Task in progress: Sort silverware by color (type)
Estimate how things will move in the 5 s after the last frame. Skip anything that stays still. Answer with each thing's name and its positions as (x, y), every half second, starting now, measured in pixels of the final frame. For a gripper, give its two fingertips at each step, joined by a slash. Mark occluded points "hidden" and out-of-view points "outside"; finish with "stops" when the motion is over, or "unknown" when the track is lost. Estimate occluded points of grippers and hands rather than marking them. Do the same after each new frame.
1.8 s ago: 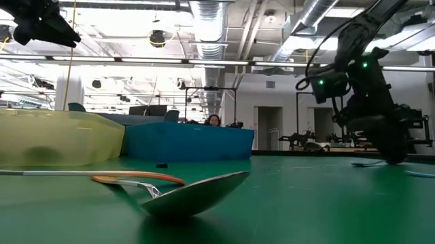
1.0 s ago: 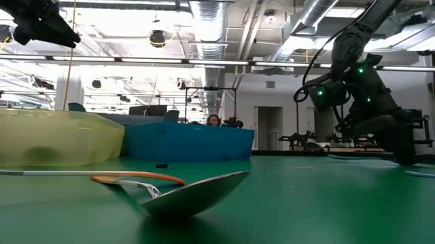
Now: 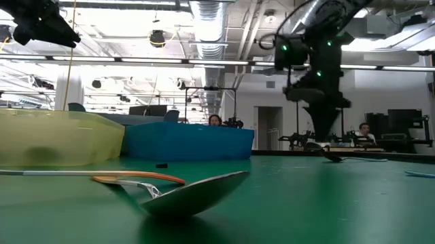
blue-handled spoon: (352, 159) (352, 159) (352, 159) (353, 159) (354, 158) (324, 152) (255, 92) (202, 50) (159, 46) (147, 70) (152, 97)
robot's left gripper: (76, 47)/(80, 43) (75, 49)/(79, 45) (75, 49)/(79, 45) (75, 49)/(79, 45) (74, 49)/(79, 45) (75, 49)/(79, 45) (74, 49)/(79, 45) (77, 46)/(81, 42) (82, 23)/(85, 18) (92, 4)/(92, 0) (102, 11)/(102, 9)
robot's right gripper: (323, 144)/(323, 144) (324, 140)/(326, 136) (352, 157)/(348, 150) (355, 166)/(352, 161) (352, 165)/(351, 165) (322, 157)/(322, 157) (249, 101)/(249, 101) (206, 38)/(206, 38) (156, 38)/(156, 38) (146, 76)/(146, 76) (151, 95)/(151, 95)

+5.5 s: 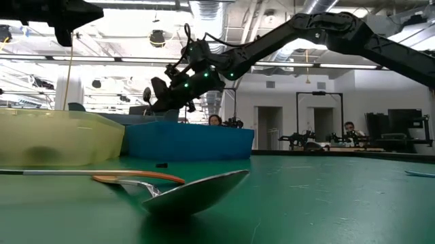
robot's right gripper: (152, 109)/(152, 109) (153, 110)/(153, 110) (151, 110)/(155, 111) (152, 108)/(159, 110) (190, 63)/(196, 64) (257, 54)/(262, 55) (321, 60)/(325, 64) (217, 53)/(218, 63) (195, 121)/(190, 126) (235, 137)/(221, 135) (170, 132)/(164, 130)

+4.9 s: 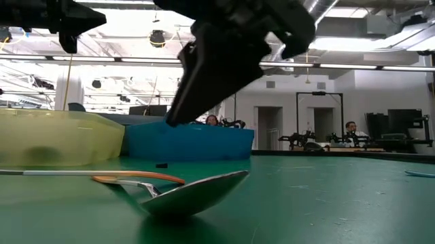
orange-handled spoon: (71, 174) (71, 174) (71, 174) (71, 174) (71, 174) (72, 174) (73, 172) (73, 168) (73, 165) (73, 68) (158, 39)
robot's left gripper: (107, 21)/(106, 19) (107, 23)/(106, 21) (107, 27)/(107, 25) (107, 31)/(107, 29) (107, 33)/(107, 32) (107, 33)/(107, 32) (107, 37)/(107, 35) (107, 39)/(107, 38) stops
robot's right gripper: (179, 125)/(173, 123) (155, 158)/(143, 151) (138, 144)/(132, 140) (140, 145)/(134, 141) (91, 107)/(94, 104) (46, 147)/(56, 136) (44, 173)/(52, 162) (73, 181)/(76, 177) (75, 176)/(75, 176) (89, 79)/(89, 79) (174, 29)/(174, 29)

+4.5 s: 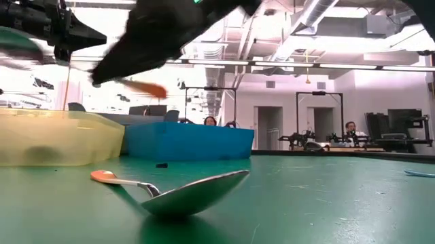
orange-handled spoon: (73, 68) (158, 39) (182, 66) (190, 107) (196, 122) (201, 128) (204, 130) hidden hidden hidden hidden
robot's right gripper: (89, 79)/(89, 79) (174, 29)/(174, 29) (197, 90)/(197, 90) (192, 111)/(192, 111) (202, 125)/(202, 125) (205, 128)/(206, 128) (211, 133)/(211, 133) (211, 133)/(212, 133) (199, 104)/(201, 105) (255, 68)/(257, 71) (370, 74)/(368, 76)

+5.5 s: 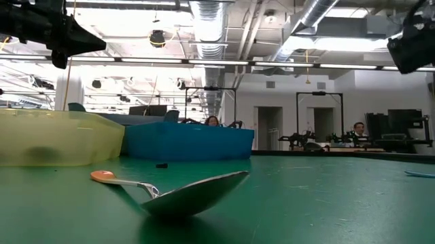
blue-handled spoon: (423, 174) (423, 174) (425, 173) (424, 171) (415, 161) (377, 145) (277, 103) (209, 46) (180, 29) (150, 52) (145, 90)
robot's right gripper: outside outside outside outside outside (361, 145)/(361, 145) (254, 102)/(255, 102) (207, 28)/(207, 28) (183, 17)/(183, 17) (150, 37)/(150, 37) (145, 86)/(145, 86)

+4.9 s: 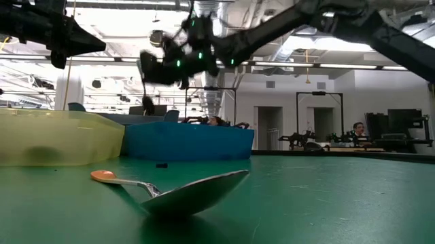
blue-handled spoon: (144, 87) (146, 102) (149, 114) (151, 117) hidden hidden hidden hidden hidden hidden hidden
robot's right gripper: (145, 76)/(145, 76) (148, 96)/(148, 96) (150, 108)/(150, 108) (153, 111)/(154, 111) (151, 110)/(154, 111) (177, 58)/(182, 61) (259, 17)/(262, 23) outside/(395, 8) outside outside outside

